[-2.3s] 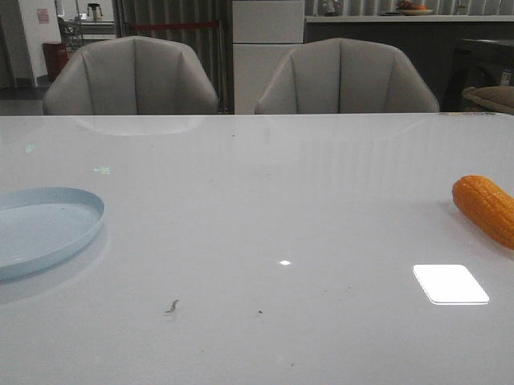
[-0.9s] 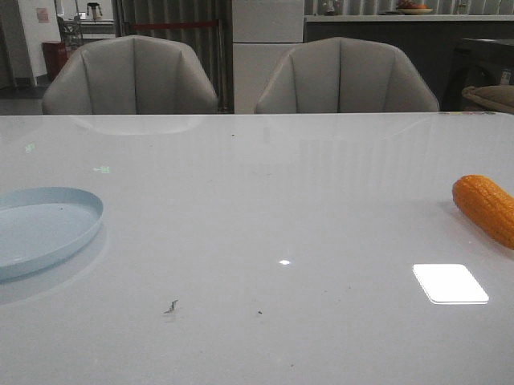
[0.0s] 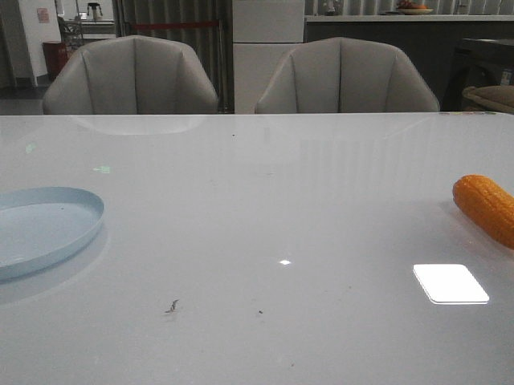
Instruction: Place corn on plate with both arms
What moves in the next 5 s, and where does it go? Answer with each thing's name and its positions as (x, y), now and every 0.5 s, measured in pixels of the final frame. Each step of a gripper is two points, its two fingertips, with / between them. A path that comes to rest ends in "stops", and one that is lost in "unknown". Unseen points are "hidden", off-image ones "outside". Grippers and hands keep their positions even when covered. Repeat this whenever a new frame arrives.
light blue plate: (19, 233) (19, 233) (19, 233) (29, 224) (44, 211) (59, 198) (145, 138) (235, 199) (253, 220) (254, 224) (255, 225)
robot's left gripper: outside outside outside outside outside outside (74, 126)/(83, 122) (178, 197)/(187, 194) (176, 219)/(204, 210) (150, 107)/(175, 96) outside

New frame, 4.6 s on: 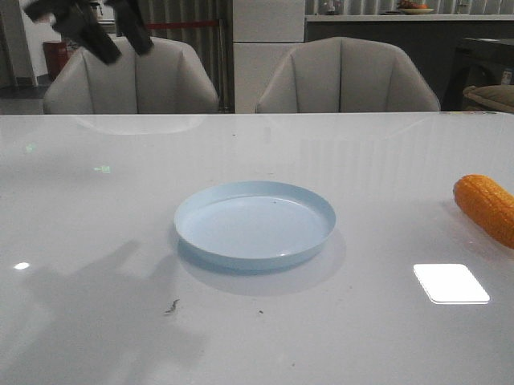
orange corn cob: (493, 212) (493, 212) (493, 212) (492, 212) (488, 212) (403, 143) (295, 184) (260, 216) stops
robot's left gripper: (128, 65)/(154, 56) outside outside stops
robot's right gripper: outside outside outside (482, 117)/outside (475, 177)/outside (408, 110)/(441, 114) (242, 128)/(274, 131) (242, 168)/(281, 166) (282, 17)/(326, 28) outside outside

